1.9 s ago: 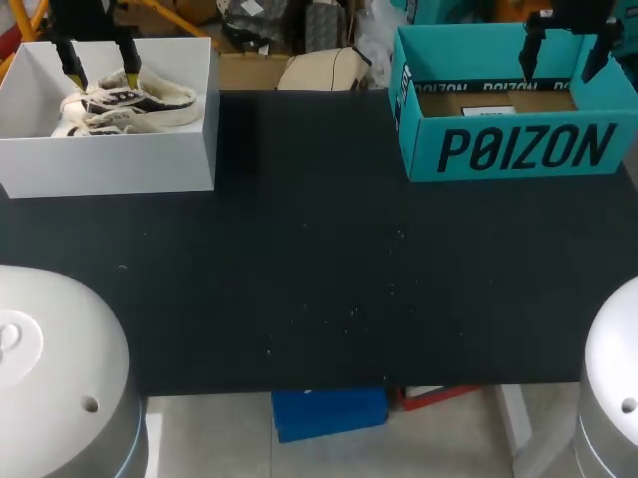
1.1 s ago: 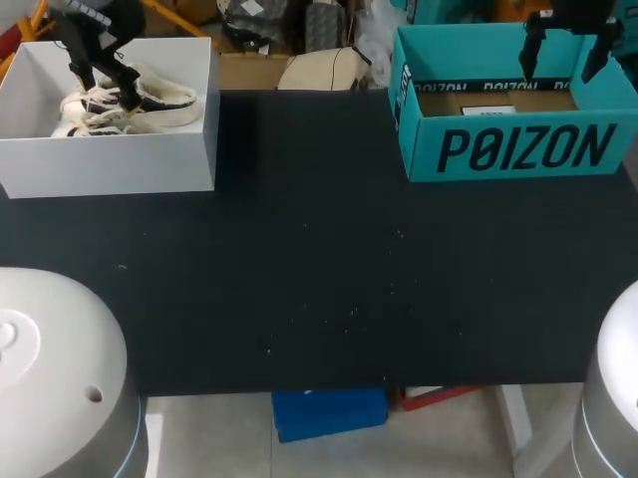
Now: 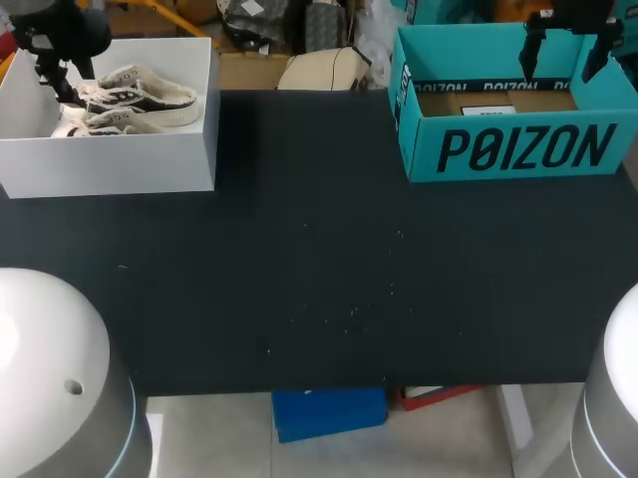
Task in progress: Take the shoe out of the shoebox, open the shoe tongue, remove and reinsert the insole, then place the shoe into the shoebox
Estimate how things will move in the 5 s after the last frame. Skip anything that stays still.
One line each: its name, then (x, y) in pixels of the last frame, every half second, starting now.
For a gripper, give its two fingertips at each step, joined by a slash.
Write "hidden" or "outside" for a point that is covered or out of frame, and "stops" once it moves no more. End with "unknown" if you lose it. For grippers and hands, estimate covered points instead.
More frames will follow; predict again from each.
black and white canvas shoe: (125, 138) (125, 138) (125, 138) (125, 138) (124, 130) (123, 98) (177, 70) (272, 113) (305, 169) (306, 197) (307, 225)
robot's left gripper: (91, 78)/(82, 106) (100, 79)/(96, 99) (123, 96)/(119, 111) (132, 126)/(128, 138) (137, 130)/(137, 131) (135, 84)/(135, 86) (187, 45)/(187, 46) (286, 95)/(286, 97) (320, 149)/(320, 151) (330, 191)/(330, 193) (317, 223)/(317, 224)

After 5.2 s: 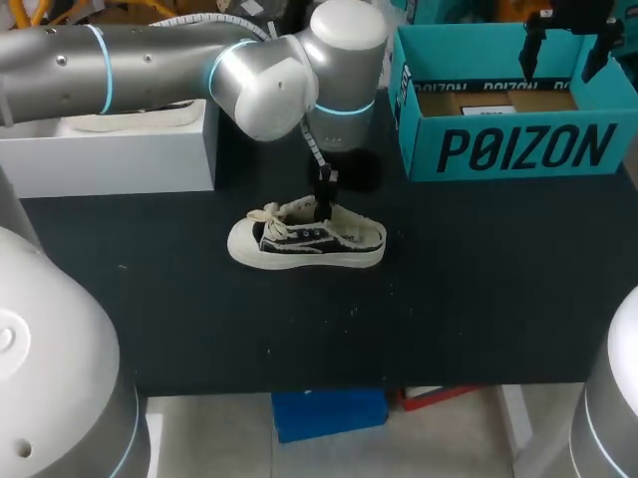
robot's left gripper: (325, 216)/(324, 225) (329, 178)/(324, 214) (277, 188)/(270, 230) (248, 190)/(245, 232) stops
robot's right gripper: (529, 81)/(579, 81) (529, 81)/(579, 81) (529, 81)/(579, 81) (529, 81)/(579, 81) (529, 81)/(579, 81) (527, 81)/(577, 80) (502, 97)/(545, 78) (472, 103)/(497, 71) (462, 143)/(462, 103) (423, 185)/(420, 139) (413, 212)/(405, 166)

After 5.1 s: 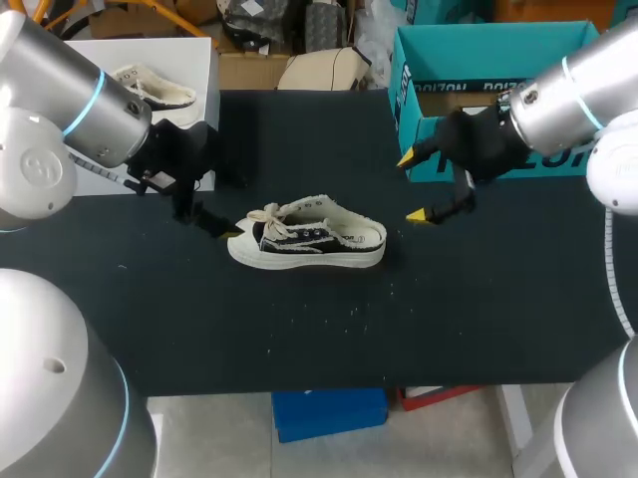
robot's left gripper: (246, 191)/(242, 233) (246, 191)/(242, 233) (246, 191)/(242, 233) (246, 191)/(242, 233) (246, 191)/(241, 233) (245, 191)/(241, 233) (245, 191)/(241, 233) (245, 191)/(241, 233) (245, 191)/(241, 233) (246, 186)/(251, 226) (272, 193)/(288, 232)
robot's right gripper: (408, 218)/(400, 173) (381, 243)/(379, 200) (369, 248)/(371, 208) (362, 254)/(364, 215) (354, 257)/(358, 220) (350, 264)/(355, 227) (351, 262)/(356, 225) (349, 262)/(354, 225) (347, 266)/(349, 235) stops

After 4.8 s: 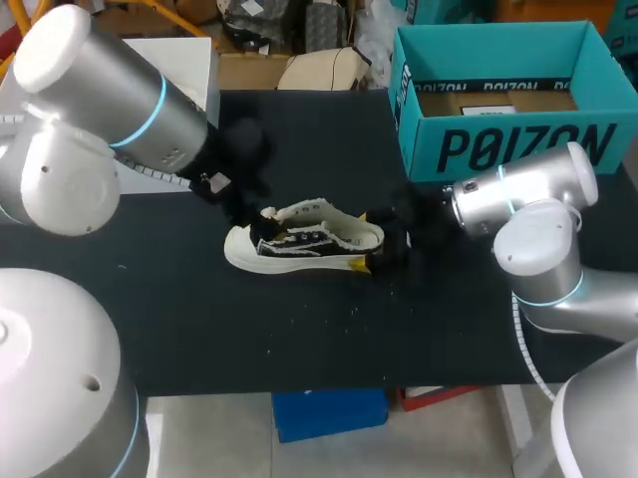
robot's left gripper: (269, 195)/(285, 233) (270, 191)/(288, 227) (266, 193)/(302, 216) (261, 198)/(309, 208) (278, 213)/(328, 212) (290, 218)/(337, 229) (285, 219)/(328, 236) (294, 226)/(305, 232) (302, 219)/(303, 219) (284, 212)/(285, 213) (260, 217)/(261, 217)

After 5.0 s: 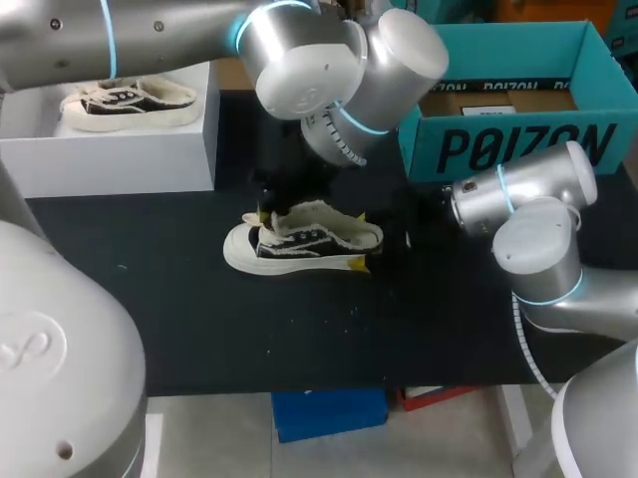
robot's left gripper: (260, 217)/(261, 217) (233, 226)/(251, 228) (203, 231)/(250, 235) (211, 224)/(254, 228) (270, 194)/(277, 195) (294, 201)/(294, 201) (307, 192)/(307, 192) (311, 203)/(311, 203) stops

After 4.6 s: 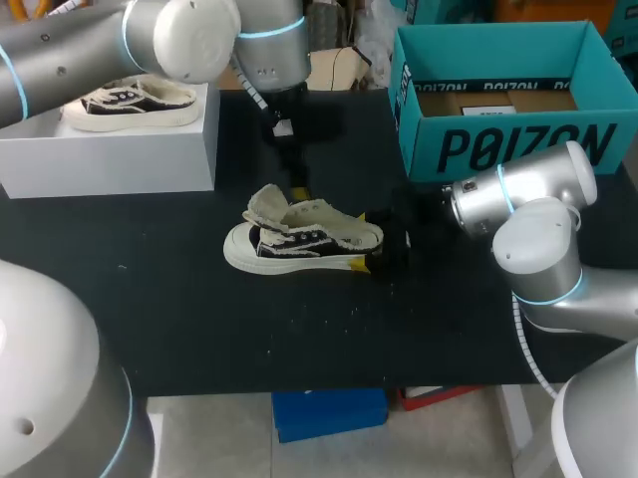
robot's left gripper: (305, 200)/(305, 200) (312, 207)/(312, 207) (321, 229)/(321, 229) (325, 250)/(325, 250) (327, 259)/(327, 259) (327, 260)/(327, 260) (328, 259)/(328, 262) (323, 252)/(324, 263) (318, 249)/(319, 260) (310, 245)/(313, 259) (305, 238)/(308, 252)

